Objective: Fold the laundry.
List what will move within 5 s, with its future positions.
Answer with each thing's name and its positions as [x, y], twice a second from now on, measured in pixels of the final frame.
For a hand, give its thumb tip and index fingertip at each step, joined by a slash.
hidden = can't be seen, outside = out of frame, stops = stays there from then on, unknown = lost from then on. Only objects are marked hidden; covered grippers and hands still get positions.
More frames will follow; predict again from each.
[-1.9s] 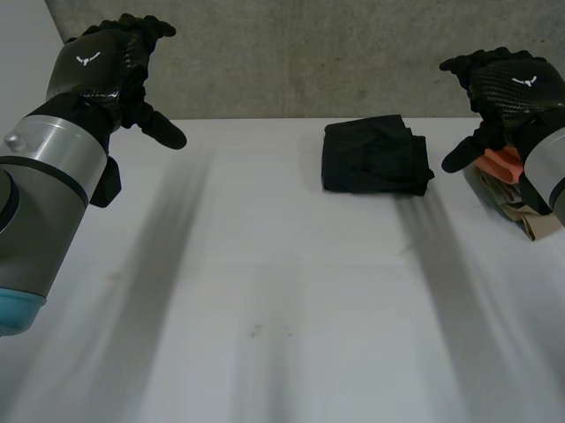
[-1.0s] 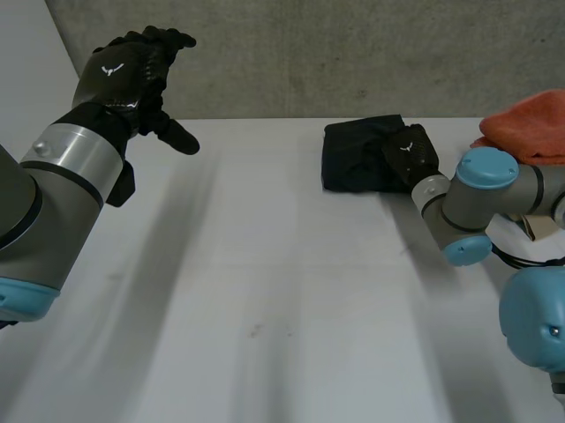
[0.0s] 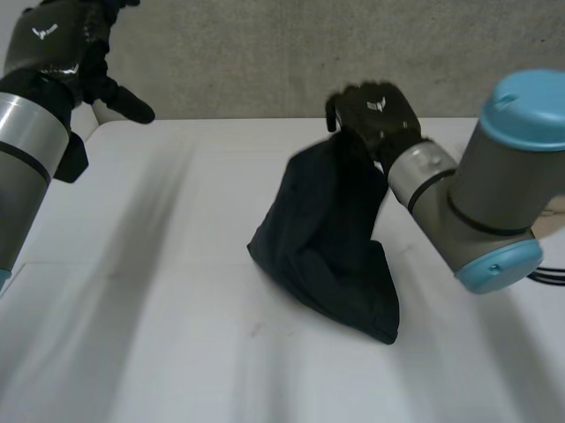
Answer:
black shorts: [328, 242] [328, 268] [290, 182] [319, 207] [356, 265] [346, 265] [210, 194] [274, 259] [300, 285] [296, 257] [277, 102]
left robot hand: [149, 117]/[137, 1] [236, 235]/[259, 163] [293, 216]/[322, 162] [301, 214]/[331, 134] [260, 267]/[289, 205] [223, 242]/[240, 212] [231, 55]/[247, 31] [272, 150]/[298, 90] [218, 237]/[245, 189] [212, 196]/[225, 181] [191, 91]/[208, 67]
right robot hand: [348, 152]/[332, 126] [426, 225]/[403, 156] [461, 245]/[436, 157] [468, 234]/[444, 146] [461, 248]/[430, 162] [452, 261]/[416, 176] [466, 241]/[439, 152] [449, 232]/[418, 154] [393, 263]/[374, 209] [380, 210]/[369, 192] [391, 100]/[374, 70]

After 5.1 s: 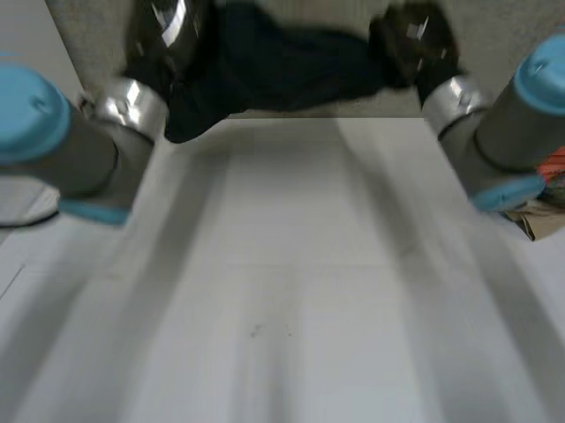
black shorts: [274, 71] [275, 197] [275, 203] [286, 234] [291, 261] [291, 241] [323, 247] [311, 251] [296, 270] stops
left robot hand: [187, 71]/[205, 44] [189, 234]/[205, 207] [208, 241]/[226, 220] [192, 265]/[214, 237] [192, 250]/[219, 211] [201, 213]/[227, 150] [198, 210]/[223, 135] [195, 211]/[217, 131] [225, 228]/[242, 154] [258, 266]/[280, 199] [264, 223]/[300, 141]
right robot hand: [393, 78]/[375, 46] [385, 231]/[365, 199] [387, 245]/[363, 210] [409, 256]/[381, 222] [418, 264]/[388, 231] [416, 242]/[379, 195] [437, 220]/[411, 183] [298, 243]/[271, 195] [322, 254]/[277, 181] [357, 266]/[325, 198] [366, 255]/[330, 187]

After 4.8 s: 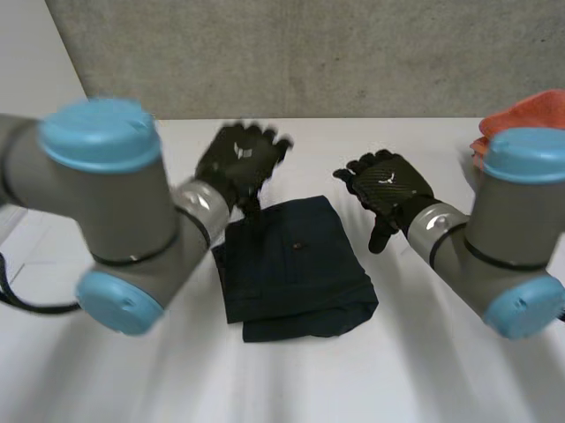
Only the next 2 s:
black shorts: [296, 271] [292, 264] [288, 256] [308, 185] [448, 119]
left robot hand: [256, 226]/[288, 144] [275, 218]/[320, 137] [295, 209]/[351, 130] [287, 182]/[342, 90] [283, 175]/[339, 81]
right robot hand: [375, 249]/[336, 174] [352, 265]/[320, 207] [329, 281]/[303, 240] [340, 180]/[321, 141] outside

